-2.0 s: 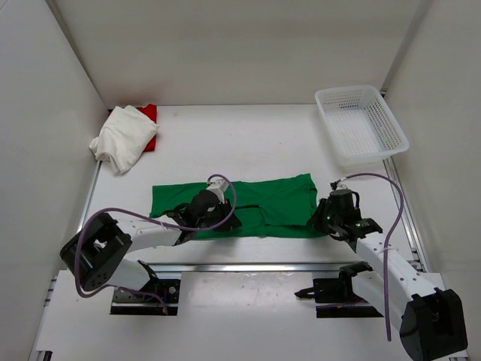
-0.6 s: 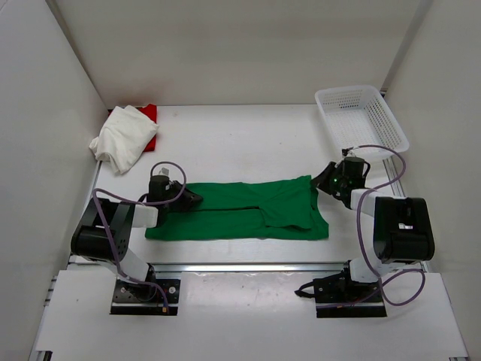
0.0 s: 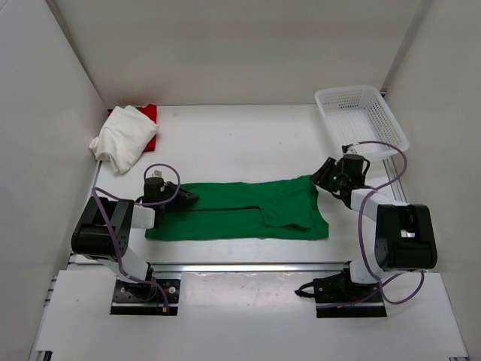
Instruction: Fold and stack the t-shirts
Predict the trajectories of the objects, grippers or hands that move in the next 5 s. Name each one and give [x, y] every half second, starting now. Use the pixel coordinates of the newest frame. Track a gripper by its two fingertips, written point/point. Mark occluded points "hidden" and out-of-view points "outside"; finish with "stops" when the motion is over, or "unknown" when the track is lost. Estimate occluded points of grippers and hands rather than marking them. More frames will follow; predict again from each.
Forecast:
green t-shirt: [240, 210] [240, 210] [241, 209] [240, 206] [228, 173] [227, 173] [232, 174] [247, 177] stops
robot's left gripper: [196, 196]/[197, 196] [196, 196]/[196, 196] [192, 190]/[193, 188] [215, 196]/[217, 195] [206, 206]/[210, 205] [194, 209]/[206, 206] [196, 196]/[200, 195] [205, 208]/[210, 207] [204, 232]/[213, 231] [206, 230]/[212, 229] [213, 236]/[213, 236]
robot's right gripper: [310, 177]/[315, 180] [312, 184]/[313, 185] [310, 178]/[319, 183] [279, 206]/[282, 206] [258, 127]/[261, 128] [246, 182]/[251, 180] [230, 196]/[238, 197] [265, 187]/[268, 188] [273, 221]/[281, 223] [264, 241]/[271, 242] [267, 247]/[269, 248]

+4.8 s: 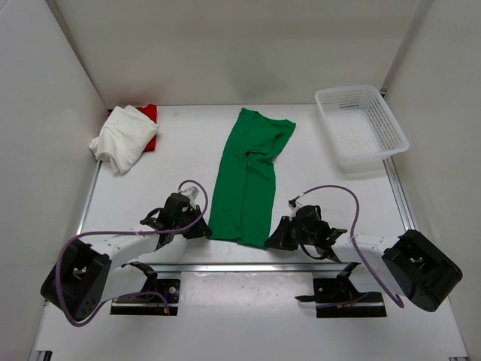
green t-shirt: [249, 176] [250, 175] [252, 174] [253, 168] [254, 163] [254, 162] [252, 166] [252, 177] [253, 184] stops
robot's left gripper: [211, 232]/[211, 232] [212, 249]/[212, 249] [214, 213]/[214, 213] [217, 180]/[217, 180] [223, 162]/[223, 162] [214, 159]/[218, 157] [228, 194]/[230, 193] [219, 213]/[223, 211] [214, 217]/[220, 214] [218, 225]/[226, 222] [224, 226]/[227, 225]
robot's right gripper: [265, 244]/[266, 244] [279, 256]/[280, 256] [281, 222]/[283, 222] [283, 177]/[284, 177] [285, 170]/[286, 171] [285, 160]/[289, 162] [266, 171]/[268, 172] [269, 209]/[271, 210] [278, 220]/[279, 220] [281, 220]/[285, 221] [283, 223]/[289, 224]

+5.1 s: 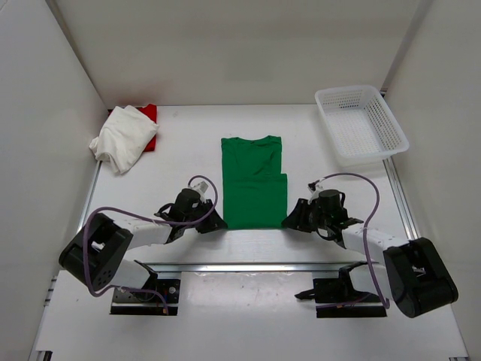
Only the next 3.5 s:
green t-shirt: [253, 184] [256, 194] [255, 187] [257, 173] [254, 167] [254, 167] [268, 154] [167, 114]
robot's left gripper: [225, 226]/[227, 225] [220, 229]/[220, 229] [219, 212]/[219, 212] [224, 154]/[224, 154] [208, 149]/[218, 142] [219, 178]/[228, 171] [249, 152]/[249, 152] [161, 98]/[162, 97]
robot's right gripper: [282, 223]/[287, 225] [279, 239]/[280, 239] [285, 208]/[287, 208] [286, 149]/[288, 150] [284, 137]/[290, 140] [272, 181]/[279, 182] [277, 199]/[284, 201] [281, 204]/[287, 205]

